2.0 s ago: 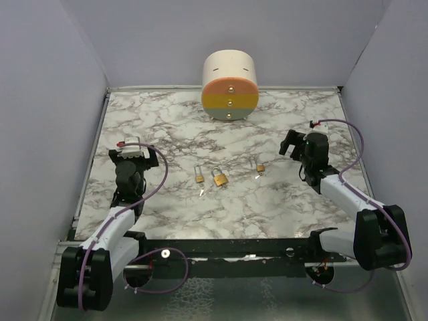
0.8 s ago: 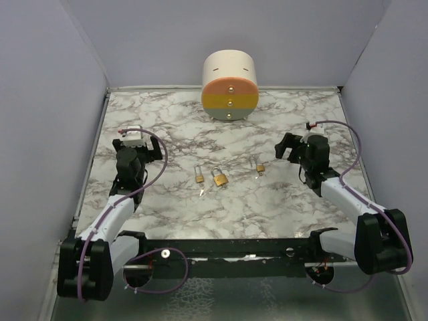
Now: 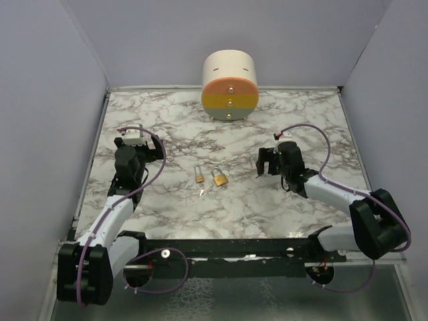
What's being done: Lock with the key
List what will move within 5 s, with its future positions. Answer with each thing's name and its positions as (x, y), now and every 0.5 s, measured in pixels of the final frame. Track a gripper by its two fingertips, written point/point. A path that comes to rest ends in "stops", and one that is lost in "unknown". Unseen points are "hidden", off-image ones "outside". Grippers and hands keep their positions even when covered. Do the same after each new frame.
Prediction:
small brass long-shackle padlock: (259, 165) hidden hidden hidden hidden (250, 148) (250, 137) (250, 136) (251, 136) (251, 136) hidden
robot's left gripper: (138, 141)/(162, 140) (140, 142)/(163, 140) (140, 142)/(164, 141) (141, 143)/(164, 141) (143, 142)/(165, 140) (168, 118)/(189, 122) (203, 122)/(222, 133) (235, 135)/(242, 144) (243, 134)/(248, 141) (248, 129)/(257, 140) (256, 132)/(260, 138)
robot's right gripper: (257, 163)/(277, 161) (256, 165)/(269, 163) (256, 168)/(267, 167) (257, 166)/(262, 166) (259, 160)/(263, 160) (254, 153)/(258, 151) (253, 143)/(258, 140) (253, 142)/(258, 138) (255, 141)/(260, 138) (254, 143)/(258, 139) (252, 145)/(257, 141)

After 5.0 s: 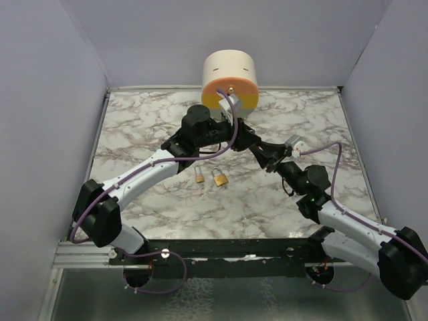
small brass long-shackle padlock: hidden (251, 139) (250, 139) (245, 130) (234, 132) (229, 149) (233, 156) (235, 152) (241, 152) (245, 151) (246, 148)
small silver key: hidden hidden hidden (245, 139) (235, 142) (229, 157) (235, 164) (235, 159) (243, 160) (247, 163) (246, 161)
robot's left gripper: (256, 132)/(261, 138) (255, 133)/(257, 136) (251, 131)/(251, 132) (248, 122)/(248, 123) (237, 124)/(238, 125) (233, 145)/(234, 146) (241, 147)/(241, 149) (243, 141)/(243, 142) (249, 141)/(250, 142) (253, 140)/(253, 142) (254, 139)/(254, 141)
robot's right gripper: (252, 145)/(257, 141) (252, 145)/(257, 141) (250, 144)/(254, 140) (243, 150)/(262, 135) (241, 155)/(258, 137) (245, 166)/(250, 145) (249, 166)/(252, 148) (248, 161)/(252, 145) (247, 160)/(250, 144) (246, 156)/(247, 147) (243, 155)/(244, 150)

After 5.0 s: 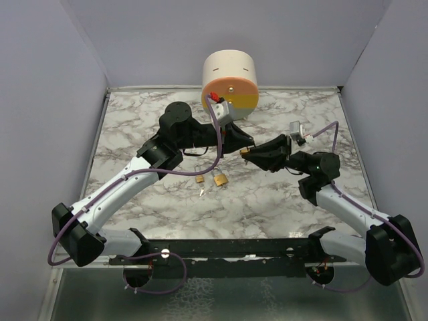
small brass long-shackle padlock: (246, 148) (248, 146) (248, 147) (248, 148) (248, 148) (247, 148) (242, 148) (242, 148) (243, 148) (241, 156) (241, 160)
small silver key: (246, 161) hidden (248, 165) (248, 164) (248, 164) (247, 164) (247, 164) (247, 164) (248, 165) (248, 171) (247, 173)
robot's left gripper: (254, 139)/(254, 141) (247, 124)/(256, 150) (227, 110)/(242, 132) (238, 112)/(250, 130) (245, 123)/(255, 140) (243, 116)/(257, 129) (239, 118)/(240, 119) (215, 119)/(221, 123) (218, 137)/(224, 144) (225, 154)/(229, 166) (223, 144)/(226, 153)
robot's right gripper: (243, 155)/(244, 150) (243, 154)/(244, 152) (244, 156)/(245, 154) (244, 156)/(245, 154) (245, 154)/(245, 152) (244, 155)/(244, 153) (244, 156)/(244, 153) (244, 155)/(245, 153) (245, 156)/(246, 154) (244, 164)/(244, 161) (244, 166)/(244, 163)

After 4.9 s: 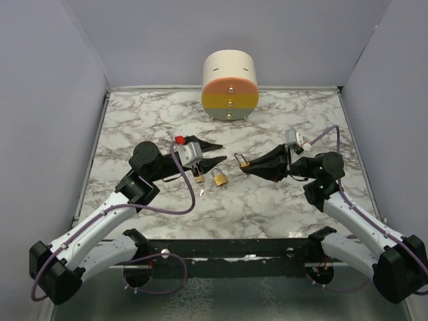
robot's left gripper: (225, 148)/(228, 157) (225, 149)/(227, 160) (226, 148)/(228, 158) (229, 150)/(231, 159) (234, 155)/(235, 162) (236, 154)/(237, 160) (236, 155)/(236, 155) (239, 153)/(239, 153) stops

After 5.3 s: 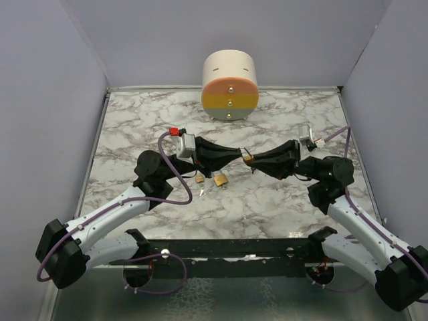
robot's left gripper: (242, 153)/(242, 153) (245, 149)/(245, 150) (246, 148)/(246, 148) (248, 146)/(248, 148) (253, 150)/(254, 155) (249, 153)/(253, 166) (226, 131)/(235, 148) (237, 135)/(243, 155) (242, 136)/(246, 151) (248, 142)/(248, 145) (249, 143)/(249, 143)

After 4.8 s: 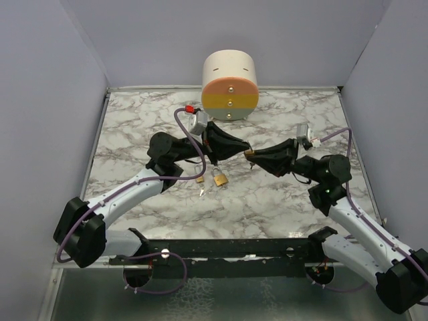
small brass long-shackle padlock: (248, 149) (246, 146) (244, 150) (243, 152) (243, 152) (243, 150) (247, 148) (239, 142) (223, 127) (233, 154) (239, 170)
small silver key: (251, 165) (249, 157) (247, 162) (246, 164) hidden hidden hidden hidden (245, 169) (257, 159) (263, 152)
robot's left gripper: (249, 144)/(249, 144) (245, 139)/(245, 139) (243, 143)/(243, 143) (243, 145)/(243, 145) (242, 145)/(242, 145) (243, 142)/(243, 142) (246, 138)/(246, 139) (242, 143)/(242, 143) (215, 117)/(216, 118) (235, 139)/(235, 140) (248, 168)/(248, 168)
robot's right gripper: (248, 156)/(249, 154) (248, 167)/(256, 145) (250, 160)/(254, 150) (246, 162)/(249, 151) (244, 158)/(245, 153) (244, 158)/(244, 156) (247, 157)/(247, 155) (247, 161)/(248, 159) (245, 174)/(246, 172) (261, 155)/(263, 155) (262, 160)/(263, 160)

